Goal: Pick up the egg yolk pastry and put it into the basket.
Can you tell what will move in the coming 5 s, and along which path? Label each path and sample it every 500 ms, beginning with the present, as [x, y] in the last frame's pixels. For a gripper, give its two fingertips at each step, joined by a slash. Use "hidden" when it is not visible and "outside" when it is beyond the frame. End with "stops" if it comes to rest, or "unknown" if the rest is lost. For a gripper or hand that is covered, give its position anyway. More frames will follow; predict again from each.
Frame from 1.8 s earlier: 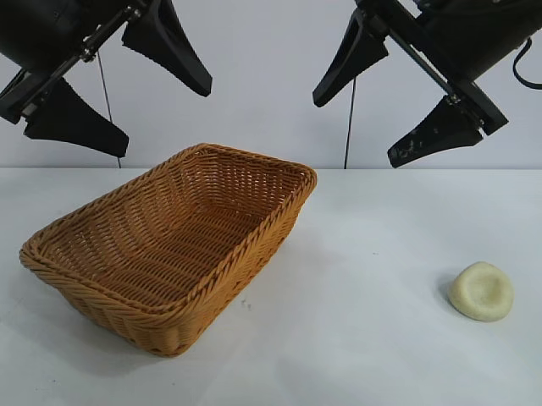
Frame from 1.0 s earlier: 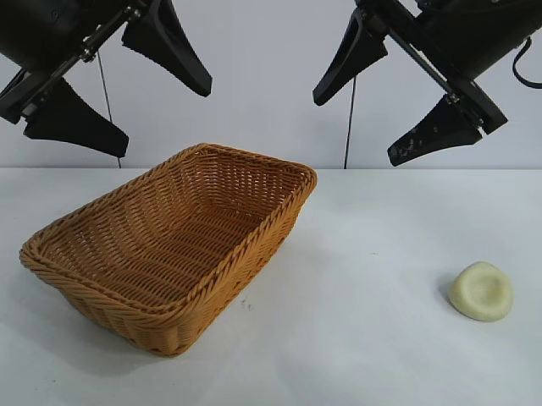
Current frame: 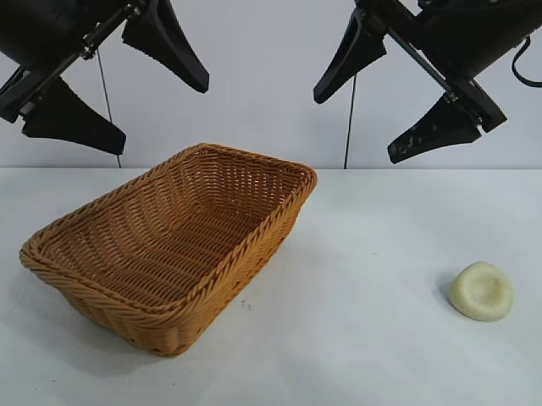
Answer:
wicker basket: [169, 245] [169, 245] [169, 245] [169, 245] [169, 245] [195, 233] [221, 215] [241, 233] [255, 266] stops
left gripper: [205, 88]/[121, 149] [132, 120]/[21, 187] [91, 201]/[0, 262] [115, 248]/[29, 323] [128, 287]/[58, 362] [110, 266]/[86, 302] [110, 233]/[88, 245] [127, 240]/[101, 242] [146, 265]/[119, 262] [172, 252]/[88, 261] [126, 215]/[55, 220]

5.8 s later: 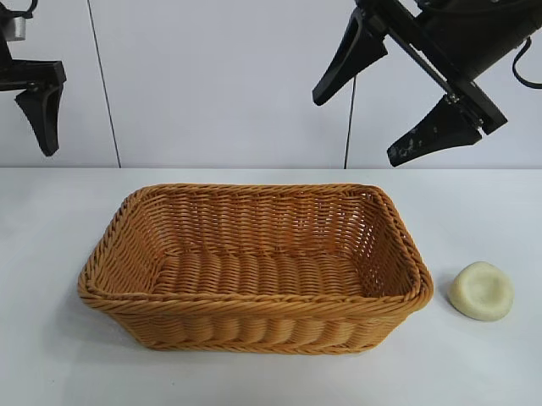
pale yellow egg yolk pastry: [481, 292] [481, 292] [481, 292] [481, 292] [481, 292] [481, 292] [481, 292] [481, 292] [484, 286] [491, 268] [445, 207]
right gripper: [317, 101]/[391, 161] [317, 101]/[391, 161] [317, 101]/[391, 161] [317, 101]/[391, 161] [318, 103]/[393, 162] [411, 143]/[504, 157] [454, 190]/[540, 198] [457, 241]/[539, 253] [454, 275]/[529, 284] [477, 268]/[514, 264] [429, 209]/[467, 201]

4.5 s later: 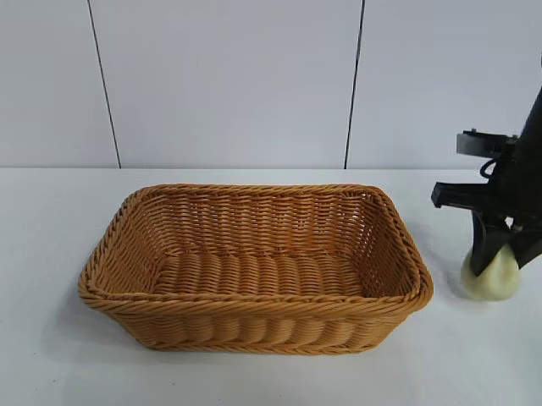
pale yellow egg yolk pastry: [490, 272] [448, 208] [365, 173] [292, 216] [273, 263] [272, 274] stops
right gripper: [476, 272]/[513, 268] [433, 210]/[471, 203] [349, 174]/[387, 166] [278, 218]/[311, 211] [244, 241]/[297, 238] [241, 193]/[326, 194] [333, 153]/[419, 151] [447, 136]/[535, 142] outside outside outside

